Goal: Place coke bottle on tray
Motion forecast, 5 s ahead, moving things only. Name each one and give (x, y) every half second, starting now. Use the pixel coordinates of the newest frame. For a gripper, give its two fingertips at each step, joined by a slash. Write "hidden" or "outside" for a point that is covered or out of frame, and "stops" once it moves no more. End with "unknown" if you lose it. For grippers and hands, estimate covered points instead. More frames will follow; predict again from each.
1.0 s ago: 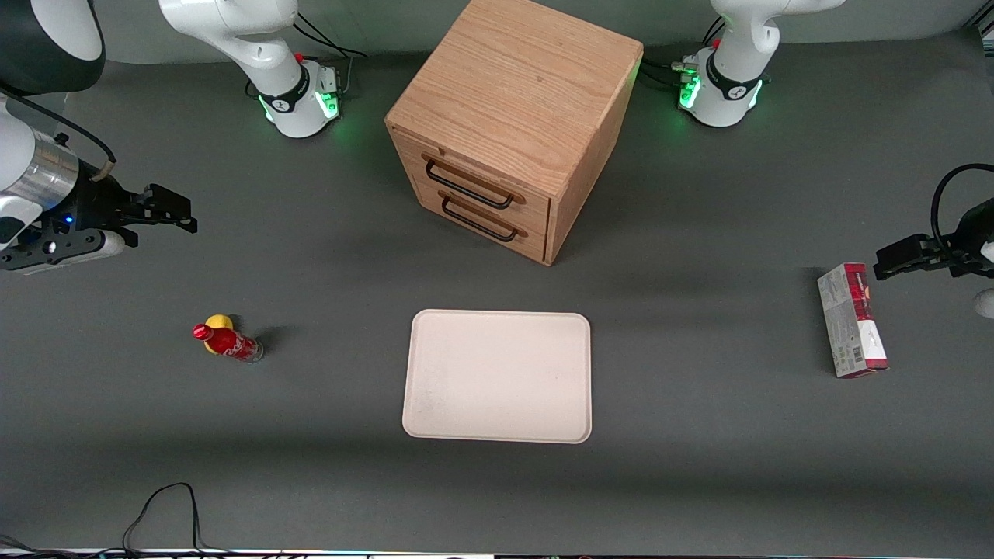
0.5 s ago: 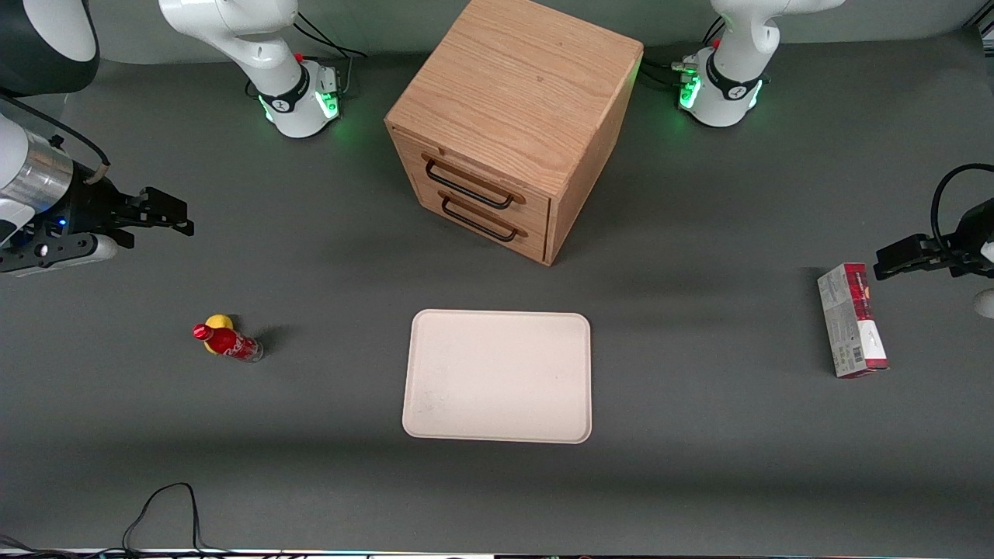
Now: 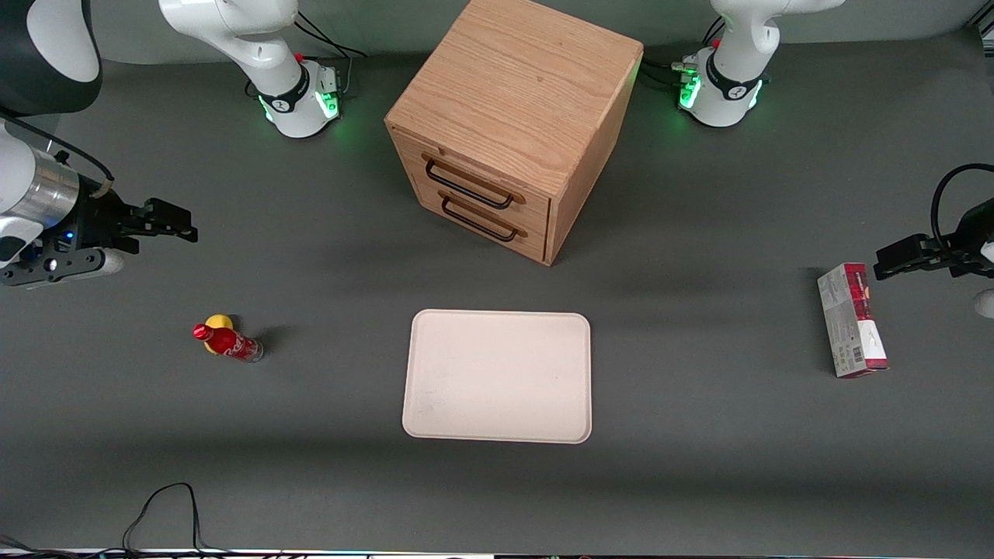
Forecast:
red coke bottle: (231, 343) (231, 343) (231, 343) (231, 343) (231, 343) (231, 343) (231, 343) (210, 331) (184, 318) (204, 316) (299, 335)
gripper: (141, 247)/(195, 237) (85, 291)/(140, 286) (59, 336)/(116, 332) (107, 347)/(160, 343) (159, 337)/(205, 332) (174, 336)/(219, 332) (192, 336)/(225, 332) (203, 336)/(218, 334) (181, 325)/(197, 323) (113, 284)/(132, 281) (203, 313)/(222, 312)

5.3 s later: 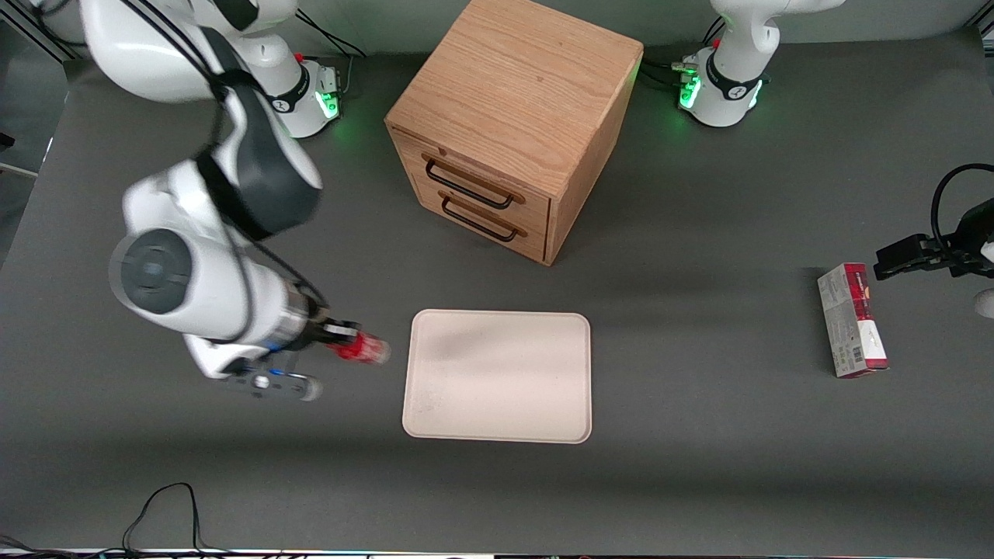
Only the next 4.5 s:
red coke bottle: (357, 346) (427, 378) (426, 391) stops
gripper: (333, 338)/(351, 340) (410, 365)/(426, 368) (410, 380)/(426, 383) (405, 381)/(424, 385) (388, 379)/(435, 389) (388, 380)/(435, 389) (358, 360)/(409, 364) (236, 316)/(290, 312) (187, 253)/(240, 247) (163, 236)/(215, 230)

